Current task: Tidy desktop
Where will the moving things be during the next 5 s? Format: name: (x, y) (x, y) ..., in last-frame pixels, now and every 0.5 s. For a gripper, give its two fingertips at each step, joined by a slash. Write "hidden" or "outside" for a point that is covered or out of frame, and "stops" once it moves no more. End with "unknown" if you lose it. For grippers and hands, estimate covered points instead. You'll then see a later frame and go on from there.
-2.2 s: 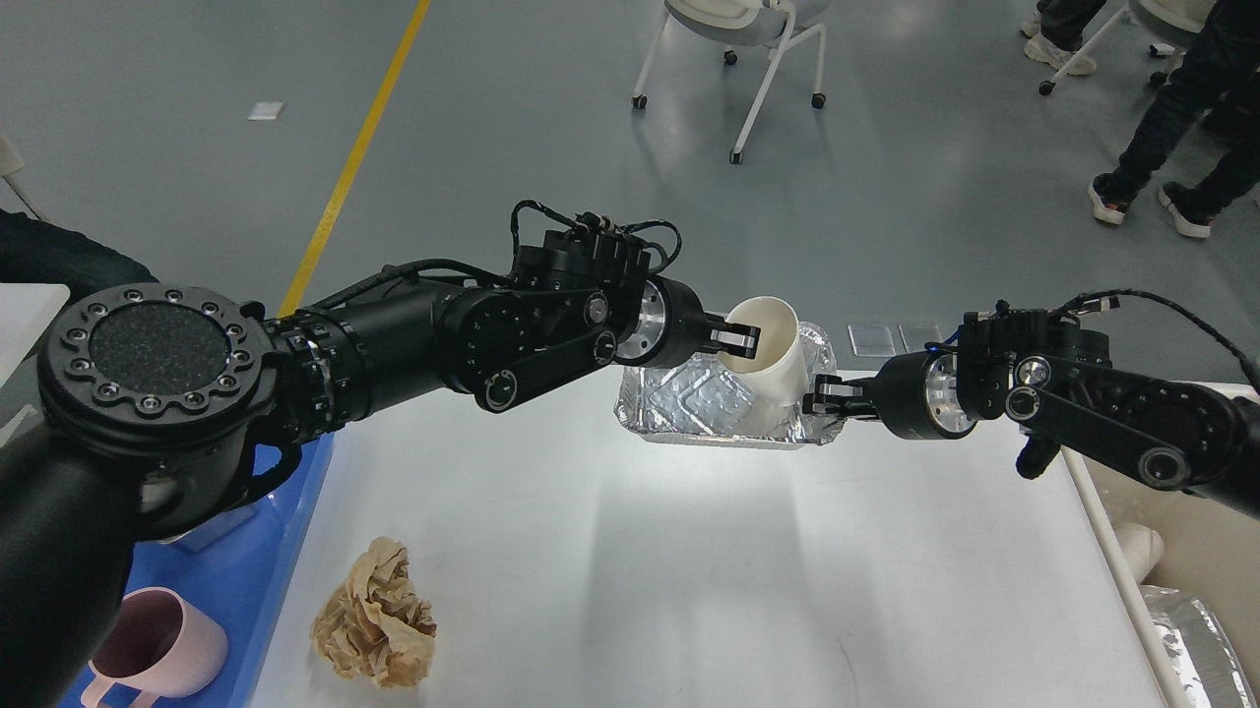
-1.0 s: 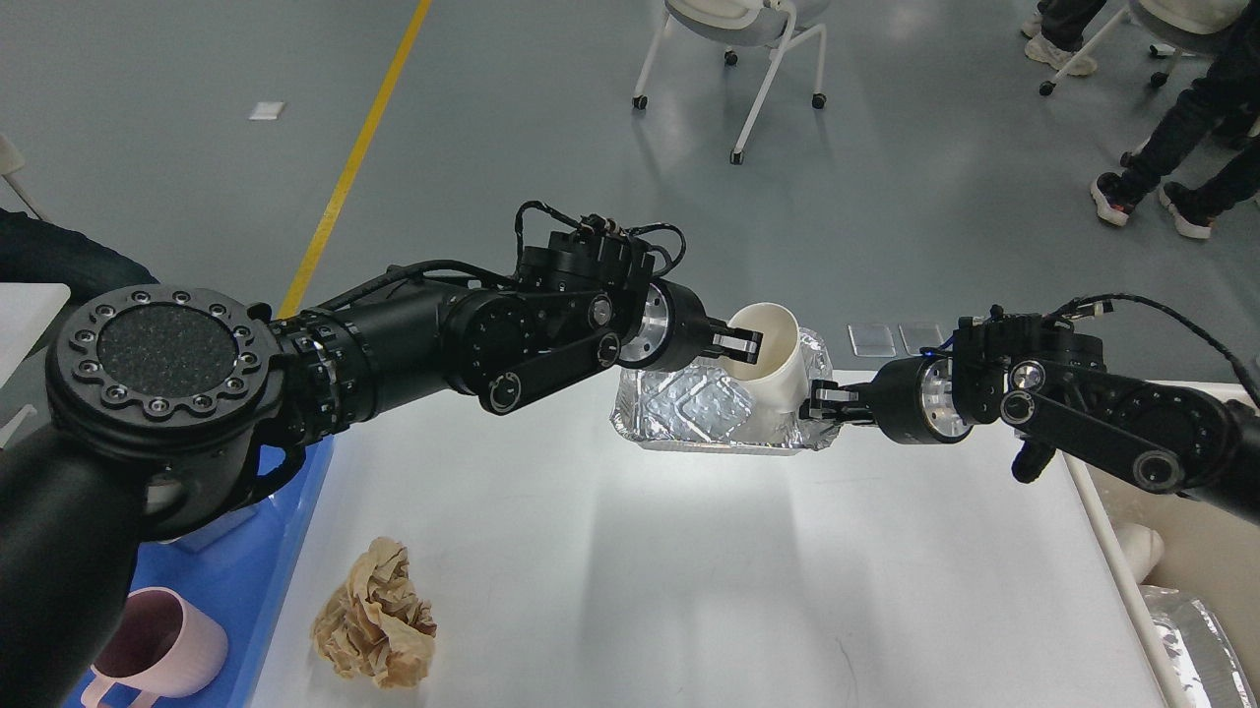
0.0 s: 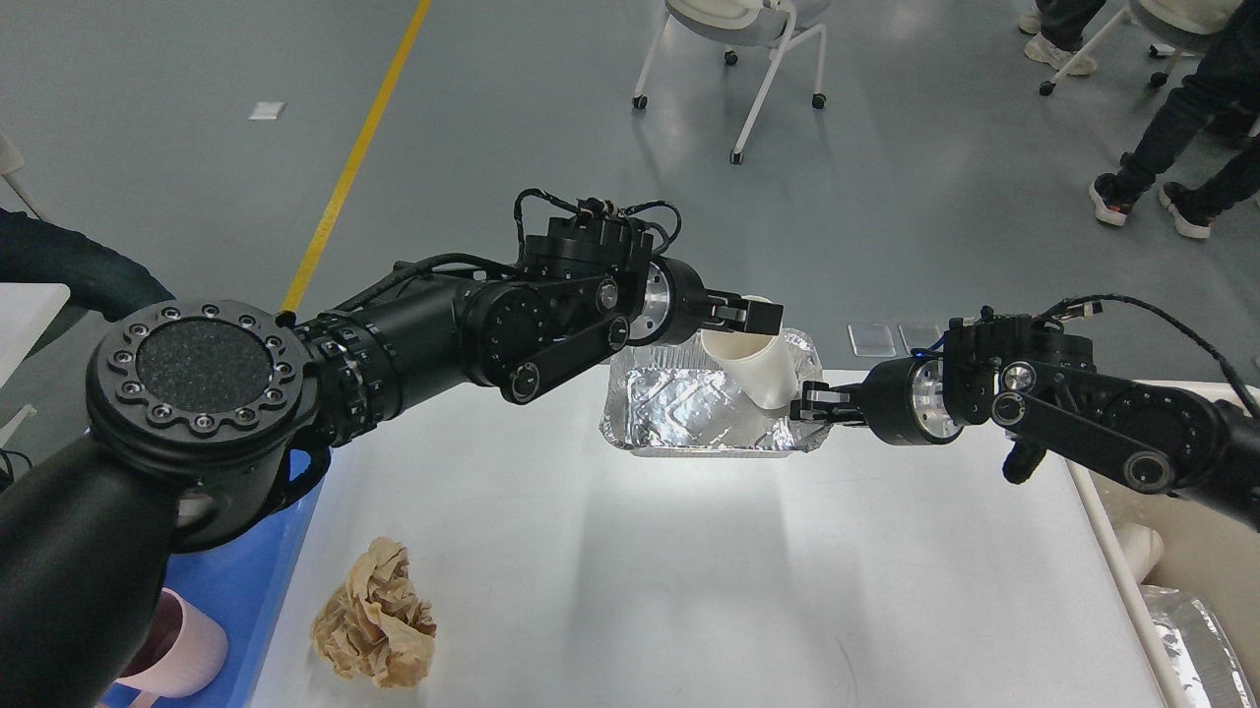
white paper cup: (750, 354) (722, 375) (716, 410) (704, 389) (689, 397) (690, 394) (694, 395) (691, 393) stops
crumpled brown paper: (376, 618) (376, 618) (376, 618) (376, 618) (376, 618) (376, 618) (377, 618) (383, 622) (398, 626) (377, 497) (405, 294)
robot's left gripper: (769, 299)/(694, 289) (799, 267)/(722, 270) (747, 175)/(671, 194) (517, 170)/(449, 193) (255, 343)/(178, 357) (210, 384)/(129, 394) (384, 504)/(317, 504) (443, 600)/(397, 593) (417, 606)/(413, 605) (392, 447)/(387, 446) (409, 260)/(404, 260)

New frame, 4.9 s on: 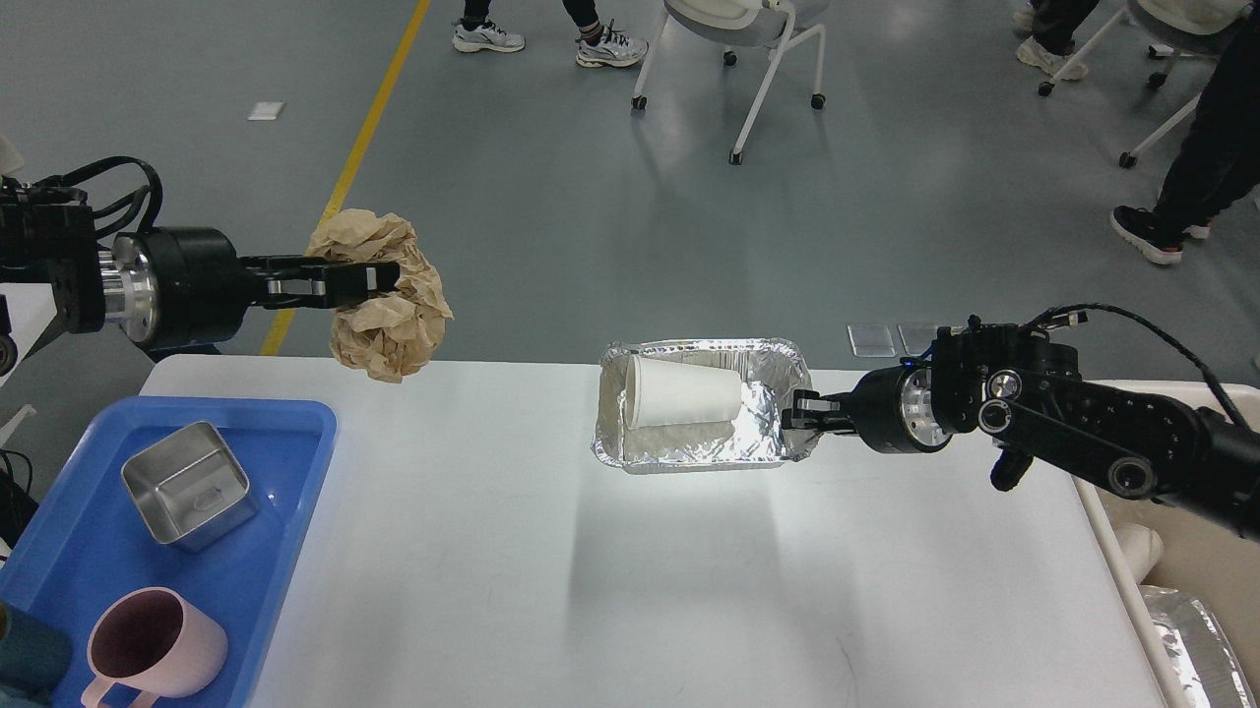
white paper cup: (683, 391) (677, 393) (679, 392) (671, 388) (673, 389) (677, 387) (706, 381) (839, 317) (1076, 311) (1121, 431) (1165, 552)
aluminium foil tray: (705, 407) (699, 403) (702, 403) (697, 398) (701, 401) (706, 405) (735, 403) (871, 350) (1105, 354) (1140, 456) (1173, 558)
crumpled brown paper: (382, 293) (578, 301) (721, 350) (722, 382) (723, 396) (736, 399) (763, 395) (906, 342) (1149, 344) (1178, 476) (1206, 609)
robot's left gripper: (395, 261)/(391, 261) (599, 272)/(594, 272) (756, 321)/(750, 320) (753, 356)/(698, 343) (767, 375)/(700, 359) (783, 257)/(715, 267) (518, 2)/(512, 88) (219, 127)/(297, 192) (191, 226)/(280, 268) (180, 258)/(269, 297) (185, 261)/(272, 301)
robot's right gripper: (778, 416)/(778, 416) (773, 412)/(773, 412) (775, 411)/(775, 411) (772, 408)/(772, 408) (776, 408)/(776, 408) (778, 413)/(778, 413) (810, 415)/(810, 415) (944, 389)/(944, 389) (1165, 422)/(1165, 422) outside outside

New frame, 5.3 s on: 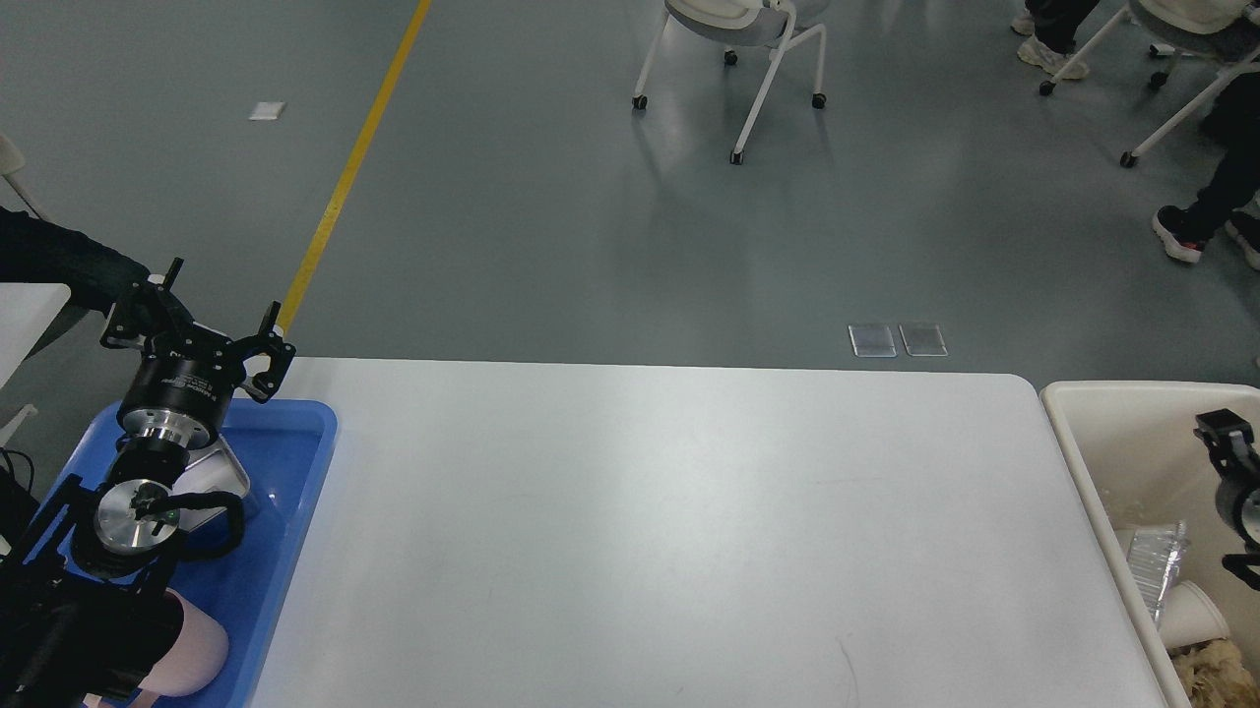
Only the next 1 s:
robot's left gripper: (187, 265)/(273, 305) (175, 292)/(260, 332) (172, 304)/(258, 342)
robot's right gripper: (1208, 426)/(1236, 501) (944, 299)/(903, 369) (1041, 303)/(952, 352)

